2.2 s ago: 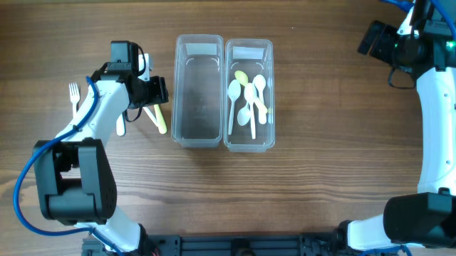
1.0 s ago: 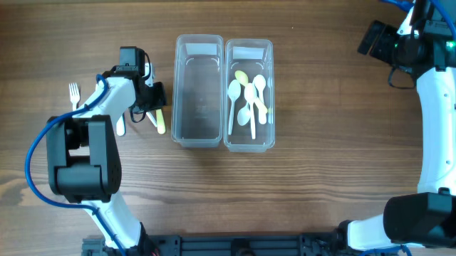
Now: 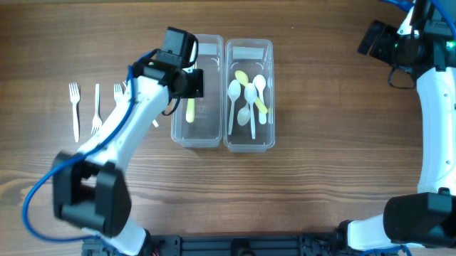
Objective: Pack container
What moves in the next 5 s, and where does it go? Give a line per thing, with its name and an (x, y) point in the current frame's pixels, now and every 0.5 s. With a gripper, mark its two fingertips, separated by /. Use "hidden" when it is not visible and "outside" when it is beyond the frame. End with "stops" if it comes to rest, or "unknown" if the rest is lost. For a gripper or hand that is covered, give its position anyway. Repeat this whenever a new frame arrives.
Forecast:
yellow plastic fork: (192, 90) (188, 107) stops
white plastic fork: (140, 103) (140, 103) (140, 103) (141, 103) (143, 97) (138, 75) (166, 88) (194, 101) (205, 107) stops
left gripper: (190, 85)/(195, 85) (185, 88)/(199, 88) (139, 91)/(151, 85) (133, 99)/(143, 93) (139, 96)/(143, 93) (134, 73)/(139, 70) (149, 78)/(157, 77) (165, 83)/(176, 84) (134, 86)/(146, 85) (113, 95)/(125, 94) (114, 99)/(125, 97)

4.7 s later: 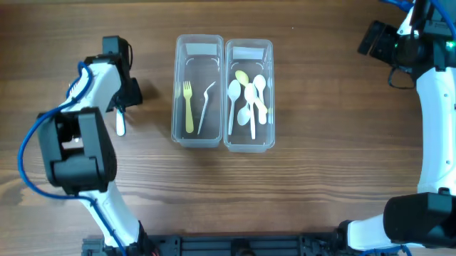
blue plastic fork: (120, 110) (117, 105) (114, 101) (112, 96) (170, 92) (197, 104) (199, 112) stops
left gripper: (116, 101)/(128, 100) (113, 97)/(123, 96) (110, 94)/(118, 92) (108, 90)/(113, 89) (167, 87)/(173, 86) (170, 81)/(180, 81) (123, 86)/(136, 83) (82, 96)/(94, 92) (93, 102)/(104, 100) (100, 103)/(105, 103) (99, 97)/(104, 97)

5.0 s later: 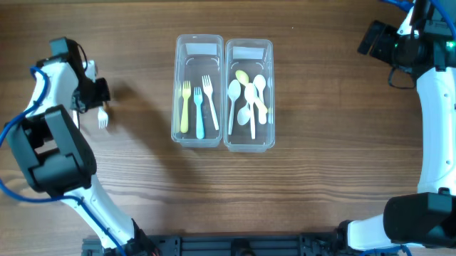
white plastic fork: (102, 103) (165, 68) (195, 93) (213, 108) stops
left gripper: (99, 97)/(104, 97) (162, 63)/(167, 63) (167, 70)/(177, 70) (147, 78)/(160, 77) (90, 88)/(103, 85) (74, 102)/(85, 100) (71, 104)/(78, 103) (70, 95)/(81, 94) (63, 95)/(75, 93) (64, 102)/(76, 101) (69, 106)/(78, 105)

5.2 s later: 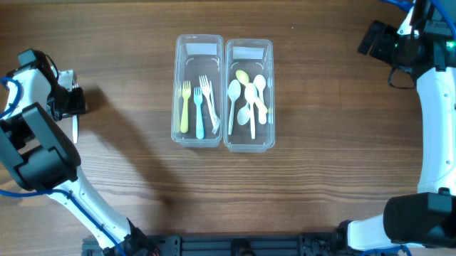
long white plastic fork: (75, 112) (83, 96) (103, 67) (139, 77) (176, 87) (200, 93) stops
left gripper: (71, 106)/(78, 105) (79, 91)/(84, 90) (93, 56)/(99, 54) (116, 46)/(125, 44) (139, 36)/(151, 34) (145, 30)/(160, 27) (120, 29)/(135, 24) (95, 29)/(109, 22) (88, 28)/(103, 21) stops
right gripper: (362, 52)/(377, 23) (362, 52)/(377, 23) (362, 52)/(377, 23) (362, 52)/(377, 23) (362, 52)/(377, 23) (362, 60)/(382, 36) (362, 86)/(395, 73) (363, 111)/(409, 110) (341, 124)/(387, 123) (317, 130)/(357, 127) (319, 130)/(360, 128)

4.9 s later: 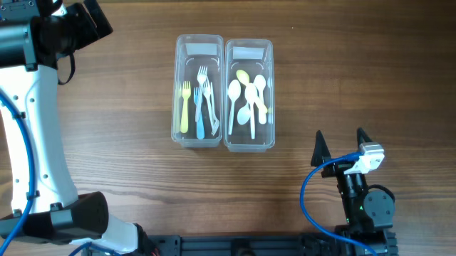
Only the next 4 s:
left gripper: (88, 28)/(103, 21) (88, 28)/(103, 21) (85, 31)/(99, 24) (17, 140)/(57, 121) (74, 159)/(115, 144) (109, 148)/(146, 137) (110, 147)/(147, 138) stops

